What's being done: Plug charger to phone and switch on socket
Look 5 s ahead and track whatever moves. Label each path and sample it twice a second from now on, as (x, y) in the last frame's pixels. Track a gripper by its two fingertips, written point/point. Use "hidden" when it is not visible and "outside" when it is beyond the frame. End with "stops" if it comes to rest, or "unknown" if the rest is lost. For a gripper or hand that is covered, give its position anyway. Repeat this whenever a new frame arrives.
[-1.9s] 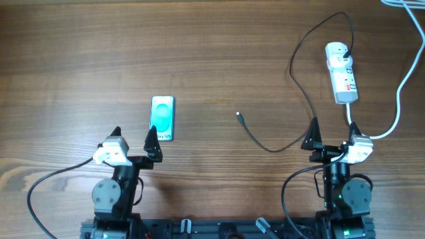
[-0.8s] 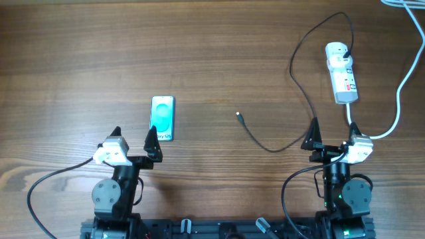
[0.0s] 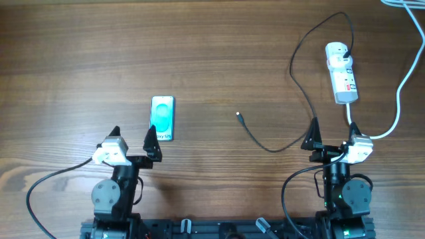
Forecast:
robot's left gripper: (119, 127)/(152, 126) (97, 105)/(139, 107) (138, 108)/(170, 109) (142, 120)/(171, 119) (146, 112)/(175, 113) (147, 117)/(176, 118) stops

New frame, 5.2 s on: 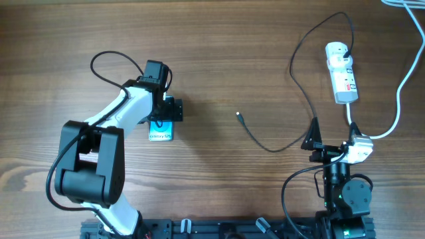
phone with blue screen: (162, 118) (162, 118) (162, 118) (163, 119) (164, 120) (176, 118) (188, 116) (200, 115) (209, 115) (205, 107) (195, 100)
robot's left gripper: (149, 117)/(178, 116) (151, 117)/(176, 117) (154, 117)/(173, 117) (155, 117)/(173, 117) (155, 116)/(172, 117) (151, 106)/(170, 105) (169, 115)/(186, 108) (196, 120)/(206, 104) (203, 122)/(212, 106) (199, 112)/(208, 97) (190, 106)/(200, 89)
robot's right gripper: (315, 119)/(350, 123) (315, 119)/(350, 123) (315, 119)/(350, 123) (315, 119)/(350, 123) (315, 119)/(350, 123) (315, 119)/(350, 123) (315, 119)/(350, 123) (293, 124)/(311, 128) (280, 135)/(291, 153) (244, 138)/(259, 126) (205, 132)/(225, 115)

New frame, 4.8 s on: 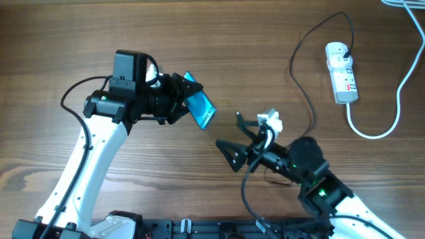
phone with blue screen: (195, 100) (195, 100) (195, 100) (195, 100) (196, 100) (198, 100) (203, 99) (195, 105) (197, 94) (196, 91) (196, 89)
robot's left gripper: (191, 106)/(200, 90) (190, 105)/(199, 89) (189, 106)/(199, 89) (189, 106)/(198, 90) (187, 105)/(197, 89) (187, 105)/(198, 86) (182, 110)/(199, 83) (163, 106)/(182, 84) (176, 110)/(186, 86) (188, 86)/(192, 76) (196, 84)/(196, 83)
robot's right gripper: (218, 142)/(237, 124) (187, 115)/(205, 101) (186, 106)/(196, 100) (191, 103)/(196, 101) (195, 101)/(196, 100) (193, 99)/(194, 99) (210, 101)/(211, 102) (200, 105)/(200, 106) (199, 94)/(199, 95) (199, 92)/(199, 93) (200, 90)/(200, 91)

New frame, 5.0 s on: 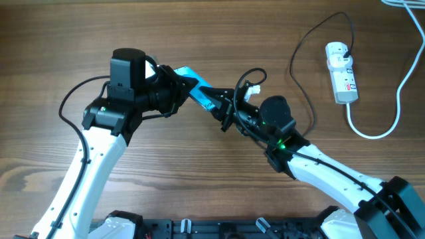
phone with blue screen: (196, 89) (188, 88) (189, 85) (187, 97) (175, 94) (174, 94) (174, 94) (174, 93) (175, 85) (176, 79) (178, 77)
robot's left gripper: (196, 84)/(196, 83) (189, 82)/(189, 82) (189, 78)/(190, 78) (188, 91)/(189, 90) (174, 88)/(175, 87) (174, 88)/(174, 87) (174, 88)/(174, 87) (173, 88)/(173, 87) (173, 88)/(173, 87) (180, 65)/(180, 65) (181, 67)/(181, 66)
robot's right gripper: (200, 90)/(200, 91) (201, 93)/(200, 103) (215, 101)/(233, 109) (229, 120)/(258, 122) (232, 127)/(249, 121) (243, 123)/(244, 123) (248, 133)/(248, 132) (240, 137)/(250, 135) (238, 133)/(238, 133) (234, 134)/(234, 134) (244, 127)/(257, 126)

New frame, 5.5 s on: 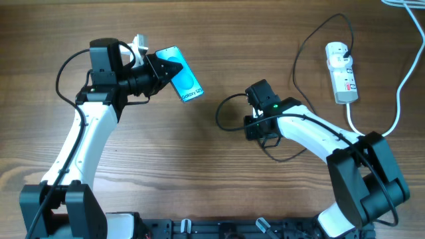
phone with blue screen: (180, 74) (180, 75) (181, 76) (186, 75) (192, 75) (196, 75) (199, 78) stops
robot's left gripper: (181, 67)/(181, 67) (181, 68)/(181, 68) (181, 69)/(181, 68) (182, 61)/(183, 61) (189, 58)/(189, 58) (199, 69)/(199, 69) (204, 73)/(204, 73) stops
robot's right gripper: (250, 133)/(260, 132) (249, 128)/(254, 127) (252, 131)/(255, 131) (239, 139)/(239, 139) (217, 123)/(217, 123) (213, 124)/(213, 124) (210, 127)/(211, 127) (212, 125)/(212, 125) (210, 115)/(210, 115) (212, 127)/(212, 127) (212, 127)/(212, 127)

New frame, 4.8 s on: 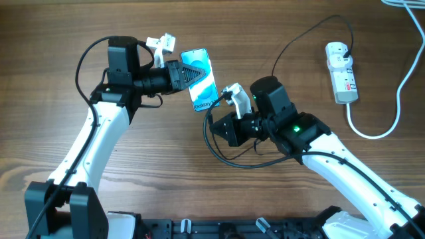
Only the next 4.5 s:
black charger cable plug: (211, 119) (211, 118) (209, 117) (207, 116) (205, 116) (205, 115) (204, 115) (203, 115) (200, 117) (200, 117)
robot's right gripper: (212, 128)/(212, 128) (212, 127)/(212, 127) (211, 126)/(211, 126) (209, 124)/(210, 124) (207, 123)/(207, 123) (206, 125)/(210, 123) (200, 127)/(207, 122) (201, 122)/(202, 121) (198, 124)/(199, 124) (198, 125)/(198, 125)

